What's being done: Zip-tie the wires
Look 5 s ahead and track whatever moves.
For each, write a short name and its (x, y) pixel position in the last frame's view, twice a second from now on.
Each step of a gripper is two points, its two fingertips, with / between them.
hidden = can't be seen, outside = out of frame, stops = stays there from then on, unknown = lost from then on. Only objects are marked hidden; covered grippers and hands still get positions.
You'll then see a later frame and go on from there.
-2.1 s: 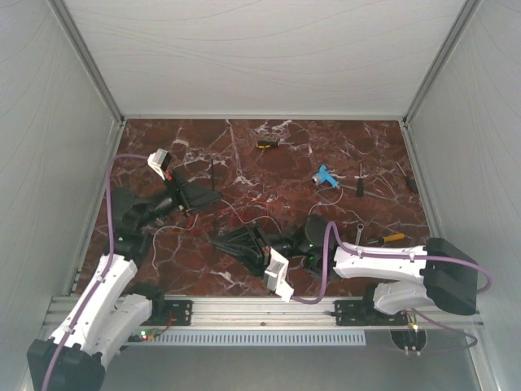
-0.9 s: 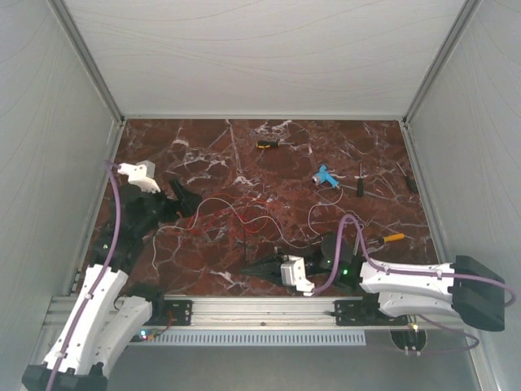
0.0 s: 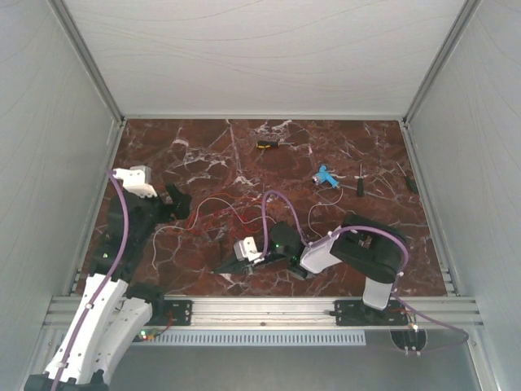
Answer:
black zip tie: (221, 257) (224, 243) (228, 230) (228, 222) (229, 217) (229, 221) (228, 224) (228, 222) stops
robot's left gripper: (162, 198)/(190, 195) (162, 197)/(190, 195) (165, 200)/(191, 197) (177, 184)/(188, 180) (195, 187)/(203, 183) (209, 195)/(217, 191) (196, 192)/(215, 187) (201, 212)/(216, 210) (218, 233)/(226, 232) (218, 238)/(226, 237) (222, 237)/(223, 237)
robot's right gripper: (214, 272)/(213, 270) (232, 252)/(231, 250) (227, 245)/(226, 244) (226, 234)/(226, 232) (226, 235)/(226, 233) (224, 234)/(224, 233) (222, 247)/(222, 245) (222, 244)/(222, 243) (222, 243)/(222, 241) (222, 243)/(222, 241) (222, 246)/(222, 237)

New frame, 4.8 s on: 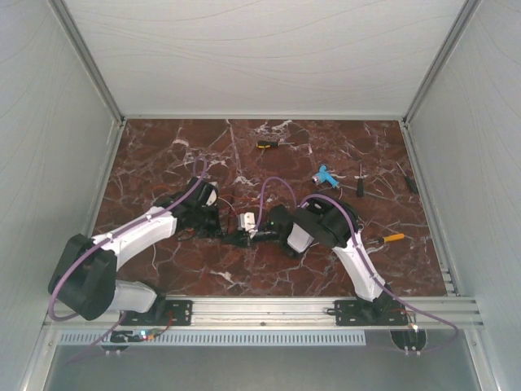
black zip tie: (229, 220) (226, 215) (224, 208) (223, 207) (224, 207) (224, 207) (224, 206) (224, 205) (226, 205) (231, 205) (237, 204)
robot's left gripper: (222, 237)/(223, 237) (219, 240)/(220, 240) (220, 236)/(220, 236) (222, 231)/(223, 231) (222, 232)/(223, 232) (222, 232)/(222, 232) (222, 232)/(222, 231) (222, 232)/(222, 231) (221, 232)/(222, 231) (225, 222)/(225, 222) (225, 218)/(226, 218)
robot's right gripper: (222, 243)/(222, 241) (230, 258)/(229, 234) (229, 197)/(235, 186) (235, 188)/(240, 186) (227, 187)/(229, 187) (223, 186)/(224, 185) (223, 190)/(225, 189) (222, 191)/(223, 191) (226, 194)/(227, 194) (231, 199)/(231, 199) (237, 202)/(238, 201)

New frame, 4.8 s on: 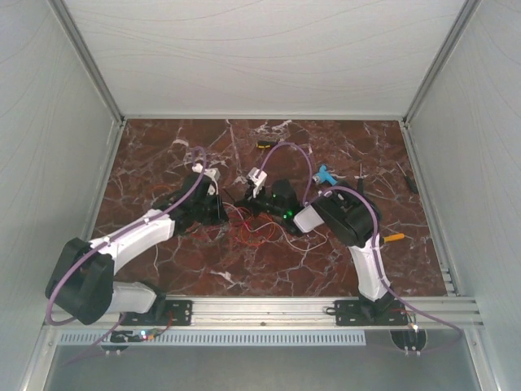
black zip tie: (234, 205) (238, 203) (240, 203) (243, 204) (247, 205) (250, 207) (249, 210) (248, 211) (248, 213) stops
bundle of red, white and black wires: (243, 225) (243, 226) (243, 227) (243, 229) (242, 230) (242, 231) (241, 234) stops
robot's left gripper: (226, 218)/(227, 218) (221, 210)/(221, 210) (225, 189)/(226, 189) (231, 197)/(232, 197) (228, 204)/(235, 204) (215, 202)/(230, 196) (209, 239)/(218, 229) (213, 234)/(219, 227) (216, 229)/(218, 226) (219, 220)/(220, 219) (228, 213)/(229, 213)
robot's right gripper: (234, 204)/(235, 203) (234, 206)/(234, 205) (236, 201)/(237, 200) (241, 202)/(242, 201) (246, 201)/(247, 201) (252, 202)/(253, 202) (249, 207)/(250, 207) (249, 207)/(250, 207) (249, 207)/(251, 207) (249, 208)/(250, 209) (247, 212)/(248, 212)

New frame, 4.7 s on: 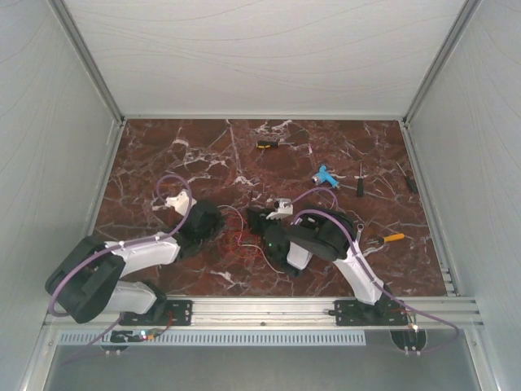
black zip tie: (248, 213) (250, 219) stops
robot's left gripper: (223, 218)/(223, 217) (234, 213)/(234, 213) (242, 208)/(242, 208) (240, 206)/(240, 206) (240, 205)/(240, 205) (236, 205)/(236, 205) (215, 206)/(224, 205) (199, 217)/(211, 214) (190, 223)/(203, 220) stops
robot's right gripper: (248, 210)/(249, 210) (246, 214)/(247, 214) (247, 217)/(249, 216) (246, 218)/(247, 217) (248, 217)/(249, 216) (248, 219)/(261, 214) (253, 203)/(271, 198) (248, 186)/(262, 186) (253, 215)/(264, 216) (258, 214)/(260, 214) (259, 208)/(261, 209)

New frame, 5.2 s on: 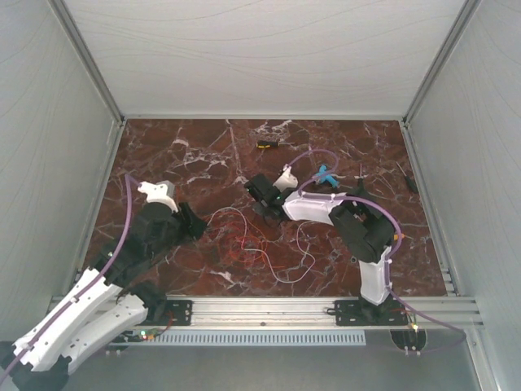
black zip tie: (248, 223) (245, 223) (241, 223) (238, 224) (235, 225) (234, 225) (232, 227) (231, 228) (237, 230) (246, 232) (256, 235)
robot's left gripper: (194, 225)/(206, 223) (196, 240)/(206, 233) (201, 245)/(210, 237) (201, 230)/(205, 225) (204, 230)/(204, 229) (204, 223)/(205, 222) (209, 219)/(209, 219) (217, 216)/(217, 216) (222, 224)/(222, 223) (225, 224)/(225, 224) (231, 223)/(231, 223)
robot's right gripper: (259, 209)/(260, 210) (245, 215)/(245, 216) (242, 218)/(242, 219) (240, 215)/(240, 217) (239, 215)/(240, 217) (241, 218)/(241, 219) (244, 216)/(244, 218) (252, 206)/(253, 206) (264, 211)/(282, 214) (276, 220)/(294, 225) (273, 224)/(282, 227)

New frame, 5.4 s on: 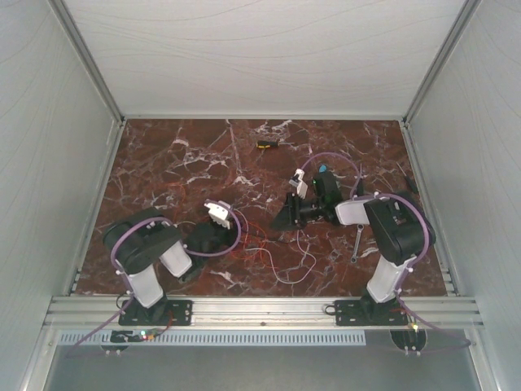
robot's left gripper: (242, 222)/(242, 222) (247, 227)/(247, 227) (249, 226)/(249, 226) (252, 225)/(253, 225) (254, 225)/(254, 225) (260, 225)/(260, 225) (260, 226)/(260, 226) (256, 232)/(256, 232) stops
robot's right gripper: (270, 227)/(274, 229) (267, 239)/(271, 240) (267, 244)/(267, 245) (266, 245)/(266, 246) (278, 235)/(290, 233) (284, 212)/(291, 194) (277, 255)/(274, 241) (279, 249)/(277, 237) (280, 253)/(279, 241) (276, 263)/(273, 250) (273, 269)/(271, 257)

